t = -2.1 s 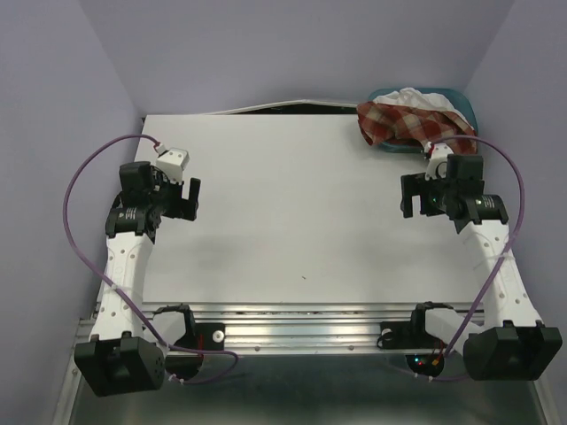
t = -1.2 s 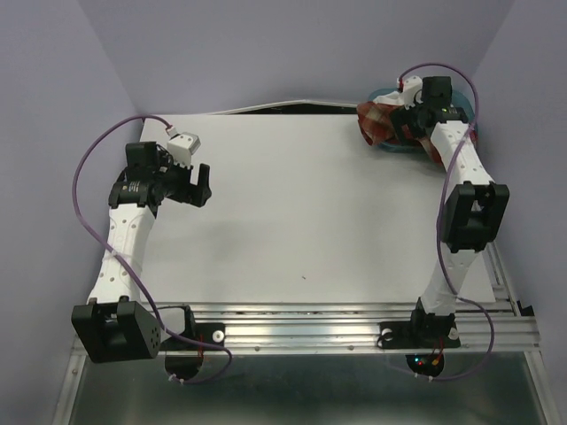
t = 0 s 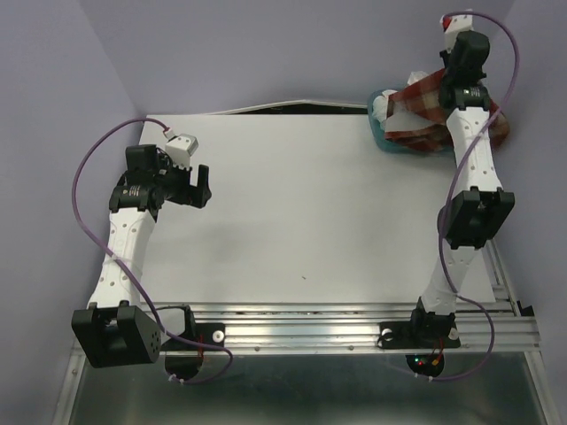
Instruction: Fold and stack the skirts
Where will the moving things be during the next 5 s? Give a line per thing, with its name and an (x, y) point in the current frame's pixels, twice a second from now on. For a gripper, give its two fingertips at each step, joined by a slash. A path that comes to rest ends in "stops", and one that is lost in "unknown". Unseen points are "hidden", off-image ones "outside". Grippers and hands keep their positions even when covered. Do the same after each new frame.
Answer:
red plaid skirt: (441, 115) (478, 99) (418, 93) (307, 163) (307, 223) (310, 222) (311, 222) (314, 216) (313, 212) (297, 236) (297, 229)
robot's left gripper: (184, 185)/(211, 194) (184, 182)/(211, 190) (184, 173)/(211, 180) (170, 165)/(195, 169) (210, 181)/(230, 192) (263, 134)/(280, 146) (292, 160)/(303, 167) (295, 161)/(295, 161) (247, 129)/(248, 130) (258, 167)/(267, 176) (263, 192)/(275, 207)
robot's right gripper: (479, 64)/(479, 64) outside outside (335, 118)/(335, 118) (357, 265)/(363, 241) (367, 198)/(386, 186) (356, 206)/(371, 210) (357, 173)/(357, 173) (302, 230)/(302, 230) (334, 262)/(333, 258) (336, 244)/(336, 244)

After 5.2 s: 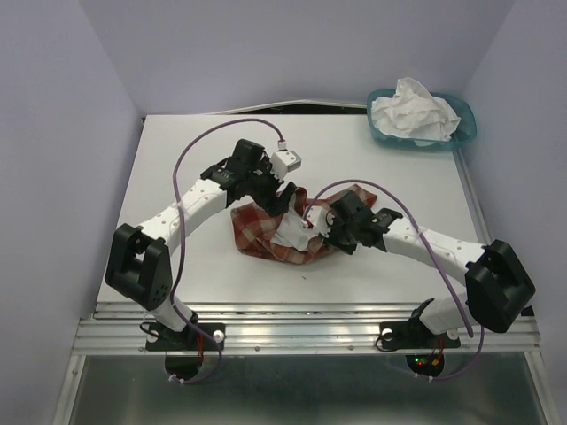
red plaid skirt: (298, 227) (293, 228) (294, 229) (296, 230) (296, 231) (296, 230) (297, 230) (296, 223) (299, 208) (299, 207) (305, 212)
robot's left gripper: (273, 193)/(287, 209) (271, 211)/(287, 224) (254, 207)/(270, 219) (249, 214)/(263, 225) (252, 220)/(266, 233) (249, 220)/(261, 229) (260, 227)/(274, 240) (253, 221)/(253, 221) (231, 169)/(231, 169) (235, 208)/(235, 208) (240, 217)/(246, 224)
robot's right gripper: (335, 244)/(335, 244) (337, 245)/(339, 240) (342, 242)/(350, 231) (332, 237)/(341, 228) (341, 237)/(344, 235) (345, 226)/(345, 226) (344, 226)/(344, 226) (353, 218)/(353, 218) (362, 153)/(362, 153) (357, 209)/(357, 209) (361, 231)/(361, 231)

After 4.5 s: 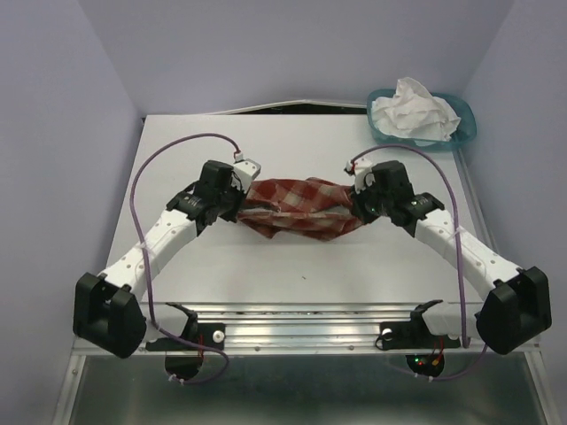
red plaid skirt: (299, 207) (305, 212) (304, 214) (302, 210) (298, 196) (288, 149) (278, 120) (273, 173) (282, 197) stops
robot's left gripper: (235, 208)/(235, 208) (240, 217)/(246, 224) (252, 218)/(258, 227) (256, 216)/(256, 216) (220, 171)/(220, 171) (216, 87)/(216, 87) (207, 70)/(207, 70) (232, 225)/(232, 225) (229, 223)/(237, 243) (242, 229)/(244, 235) (243, 260)/(243, 262)
robot's right gripper: (357, 209)/(357, 209) (361, 231)/(361, 231) (362, 230)/(362, 230) (364, 229)/(364, 229) (364, 174)/(364, 174) (358, 78)/(358, 78) (361, 53)/(361, 53) (347, 230)/(347, 229) (352, 240)/(359, 215) (340, 224)/(345, 213) (350, 235)/(352, 231)

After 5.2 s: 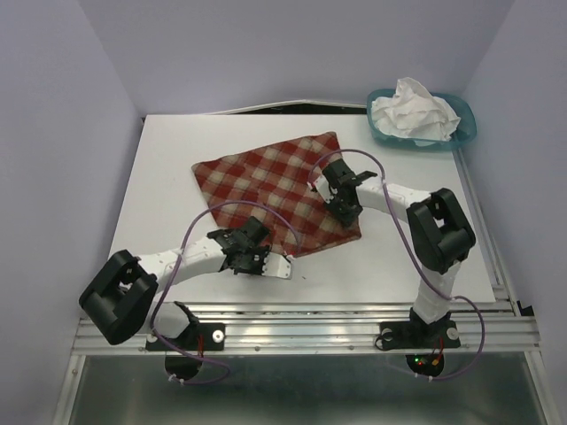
red plaid skirt: (278, 194) (262, 196) (260, 204) (260, 208) (260, 208) (263, 207) (268, 204) (279, 198) (279, 199) (280, 202) (285, 214)
robot's left gripper: (251, 263)/(251, 265) (324, 260)/(324, 263) (265, 175)/(270, 180) (244, 176)/(249, 179) (240, 177)/(246, 180) (237, 176)/(243, 179) (235, 176)/(241, 179) (236, 209)/(240, 212) (232, 215)/(236, 219) (230, 227)/(233, 230) (230, 247)/(232, 250)
robot's right gripper: (348, 222)/(352, 219) (333, 168)/(343, 160) (317, 185)/(327, 181) (336, 201)/(348, 201) (333, 186)/(345, 187) (338, 186)/(341, 186) (347, 180)/(347, 180) (346, 169)/(358, 166) (326, 194)/(333, 190) (338, 239)/(343, 235) (343, 226)/(350, 218)

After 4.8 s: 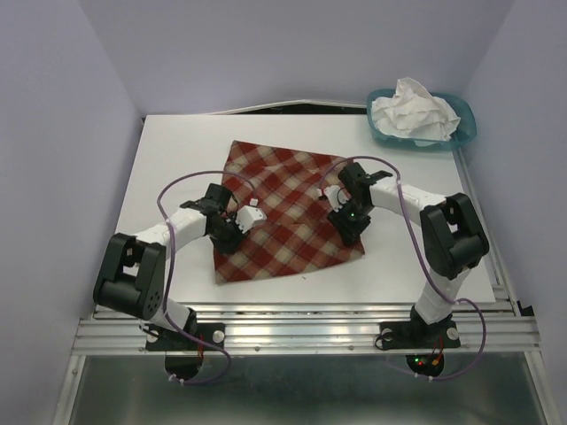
red plaid skirt: (285, 212) (284, 216) (285, 219) (286, 228) (287, 231) (287, 230) (287, 230) (287, 230) (287, 224) (286, 209) (285, 203)
robot's left gripper: (231, 248)/(233, 252) (248, 168)/(251, 171) (252, 173)/(256, 175) (245, 202)/(248, 204) (227, 148)/(246, 161) (227, 147)/(244, 158) (224, 158)/(238, 166) (227, 164)/(232, 167) (228, 154)/(228, 154) (224, 135)/(224, 135) (220, 148)/(220, 148)
robot's right gripper: (349, 243)/(355, 236) (323, 184)/(330, 179) (320, 198)/(326, 194) (323, 204)/(329, 197) (319, 172)/(333, 154) (331, 171)/(342, 157) (332, 169)/(336, 163) (334, 168)/(334, 168) (337, 164)/(337, 164) (342, 145)/(342, 144) (350, 152)/(351, 152)

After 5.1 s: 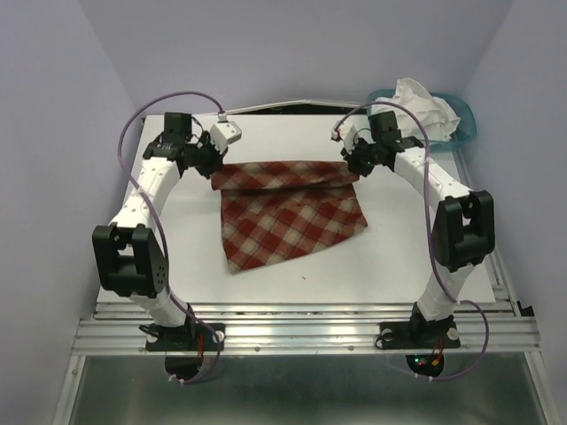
red plaid skirt: (286, 211) (291, 220) (291, 221) (291, 221) (291, 222) (293, 224) (295, 227) (296, 227) (298, 213) (295, 209) (301, 212)
robot's left gripper: (222, 166)/(222, 166) (236, 223)/(236, 223) (241, 216)/(241, 216) (240, 224)/(240, 224) (238, 219)/(238, 219) (243, 241)/(244, 243) (241, 233)/(246, 251) (244, 242)/(247, 251) (241, 213)/(244, 217) (248, 162)/(255, 168) (264, 213)/(268, 219)
robot's right gripper: (351, 168)/(351, 168) (352, 206)/(353, 203) (349, 202)/(354, 183) (349, 224)/(349, 218) (348, 202)/(348, 202) (356, 221)/(356, 221) (347, 217)/(352, 199) (348, 218)/(352, 210) (347, 237)/(352, 231) (303, 234)/(311, 225) (330, 224)/(339, 219)

